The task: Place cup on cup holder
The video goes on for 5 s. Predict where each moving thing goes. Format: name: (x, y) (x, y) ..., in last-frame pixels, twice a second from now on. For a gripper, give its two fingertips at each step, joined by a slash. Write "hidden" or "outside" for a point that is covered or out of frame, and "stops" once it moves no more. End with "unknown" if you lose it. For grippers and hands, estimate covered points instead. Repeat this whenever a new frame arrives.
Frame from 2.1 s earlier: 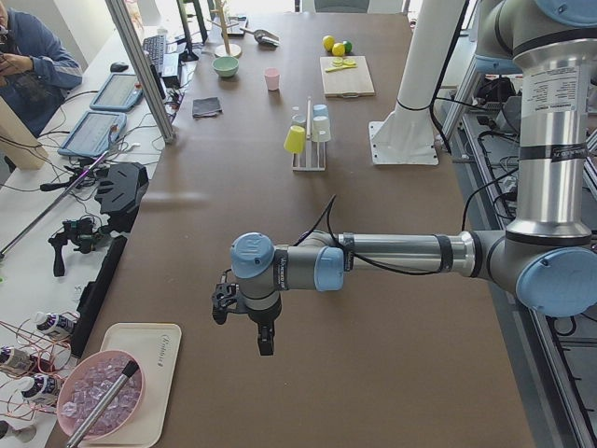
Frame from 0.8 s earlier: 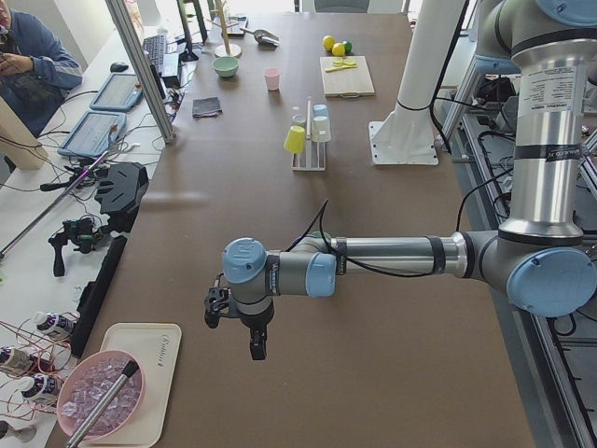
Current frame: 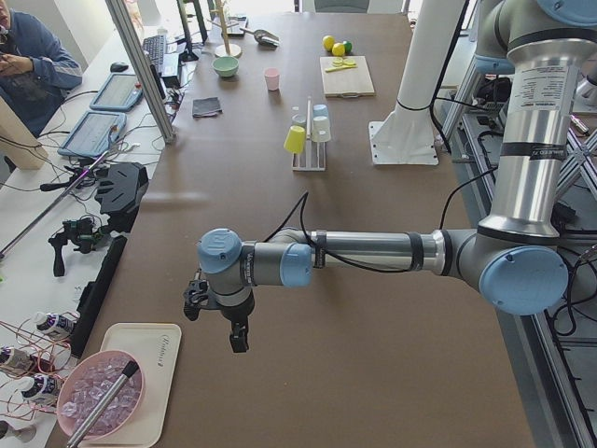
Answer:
robot's left gripper: (244, 346)/(247, 313) (238, 319)/(243, 290) (240, 287)/(245, 262) (249, 270)/(256, 251) (266, 261)/(274, 243) (271, 250)/(282, 235) (280, 242)/(290, 229) (284, 239)/(293, 226) (283, 239)/(296, 225) (281, 242)/(298, 225) (282, 235)/(298, 218)
robot's right gripper: (295, 12)/(295, 4) (291, 11)/(291, 3) (278, 17)/(277, 8) (266, 29)/(265, 21) (256, 43)/(253, 34) (243, 46)/(239, 37) (244, 60)/(240, 51) (250, 73)/(245, 63) (253, 78)/(246, 68) (256, 83)/(249, 73) (261, 88)/(254, 78)

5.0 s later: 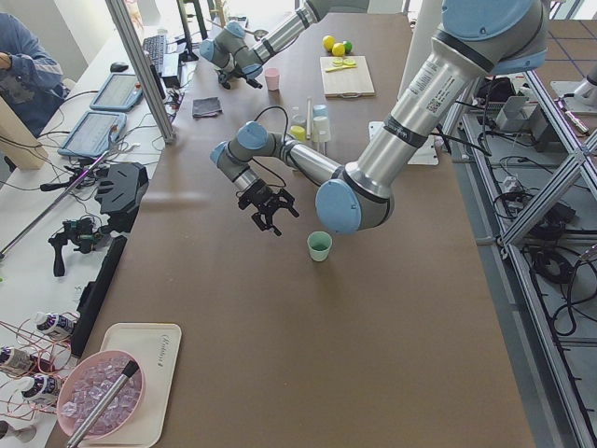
green cup: (319, 246) (319, 246) (319, 246) (319, 246) (319, 246) (320, 246) (321, 246) (322, 247) (323, 247) (321, 246) (299, 236)
pink cup: (272, 78) (272, 78) (272, 78) (272, 78) (272, 78) (272, 78) (272, 78) (271, 77) (270, 76) (267, 74) (258, 68)
robot's left gripper: (282, 235)/(298, 218) (290, 240)/(306, 224) (299, 245)/(316, 228) (305, 248)/(322, 232) (309, 252)/(326, 235) (314, 255)/(331, 238) (315, 256)/(332, 239) (319, 257)/(335, 240) (320, 257)/(336, 240) (320, 258)/(336, 242) (310, 256)/(326, 242)
robot's right gripper: (261, 88)/(254, 78) (265, 88)/(257, 79) (270, 88)/(261, 80) (272, 85)/(263, 77) (273, 85)/(264, 77) (274, 85)/(265, 77) (275, 86)/(267, 78) (277, 87)/(268, 79) (277, 86)/(270, 80) (270, 80)/(263, 74) (255, 73)/(248, 66)

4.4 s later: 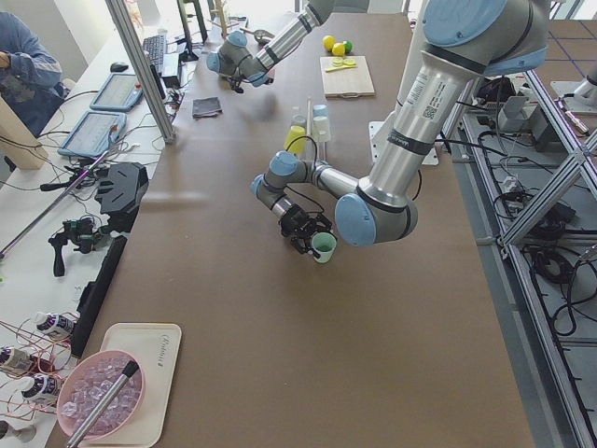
green cup: (324, 247) (302, 238) (280, 228) (261, 212) (251, 176) (261, 148) (275, 122) (289, 103) (300, 99) (309, 103) (315, 111)
pink cup: (269, 75) (259, 69) (249, 63) (243, 58) (248, 61) (249, 65) (248, 68) (250, 72) (254, 75) (264, 78) (276, 82)
robot's left gripper: (320, 258)/(336, 242) (313, 257)/(328, 243) (282, 247)/(300, 236) (247, 224)/(267, 217) (239, 186)/(259, 183) (239, 148)/(260, 148) (258, 124)/(277, 124) (280, 111)/(299, 108) (291, 106)/(310, 101) (299, 114)/(317, 109) (306, 121)/(324, 116)
robot's right gripper: (271, 81)/(265, 75) (257, 74)/(251, 67) (244, 67)/(237, 61) (244, 68)/(236, 61) (248, 72)/(241, 64) (249, 78)/(243, 70) (245, 78)/(238, 72) (249, 80)/(240, 75) (252, 80)/(242, 76) (264, 86)/(253, 84) (277, 81)/(264, 83)

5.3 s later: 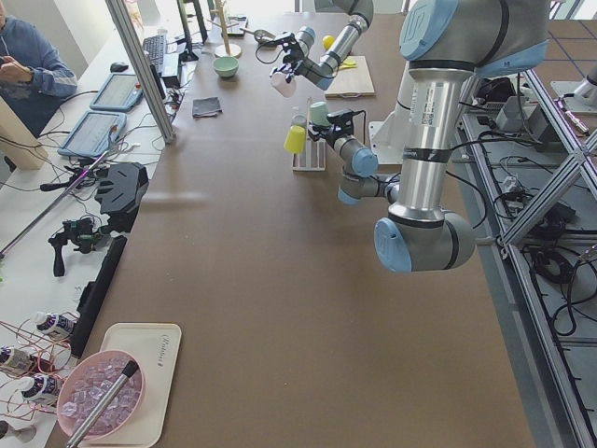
green cup: (319, 115) (321, 116) (322, 117) (322, 121) (323, 137) hidden hidden hidden hidden (322, 143) (322, 143)
pink cup: (283, 84) (287, 95) (291, 102) (296, 103) (295, 103) (295, 105) (295, 109) (295, 112) stops
robot's left gripper: (310, 123)/(328, 118) (312, 123)/(330, 119) (312, 123)/(330, 119) (312, 124)/(330, 121) (311, 125)/(331, 121) (309, 119)/(330, 116) (277, 116)/(298, 111) (238, 137)/(257, 128) (220, 169)/(238, 154) (218, 215)/(227, 193) (224, 254)/(223, 229)
robot's right gripper: (284, 83)/(271, 86) (286, 95)/(272, 96) (295, 102)/(281, 104) (298, 103)/(284, 105) (298, 102)/(284, 104) (297, 98)/(283, 100) (298, 97)/(281, 99) (297, 94)/(278, 96) (272, 83)/(254, 82) (248, 83)/(235, 78) (242, 88)/(235, 77)

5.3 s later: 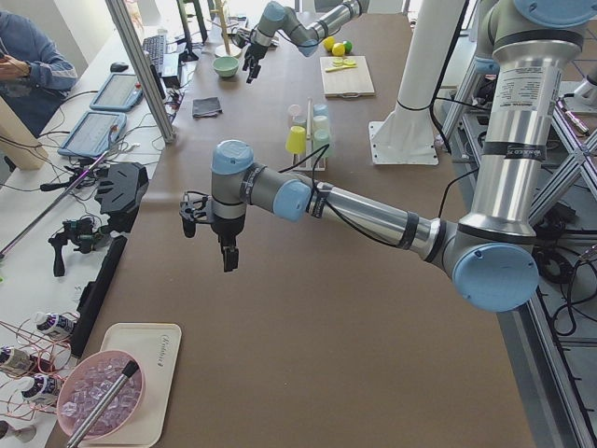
robot's left gripper: (227, 269)/(223, 242) (236, 307)/(234, 277) (237, 339)/(241, 305) (242, 330)/(246, 296) (249, 323)/(250, 288) (246, 309)/(249, 276) (242, 291)/(253, 262) (240, 301)/(256, 273) (243, 311)/(258, 282) (252, 328)/(264, 297) (254, 333)/(266, 302)
robot's right gripper: (246, 84)/(242, 72) (259, 56)/(259, 44) (271, 26)/(274, 15) (292, 14)/(293, 4) (300, 18)/(300, 10) (298, 11)/(299, 3) (299, 6)/outside stops

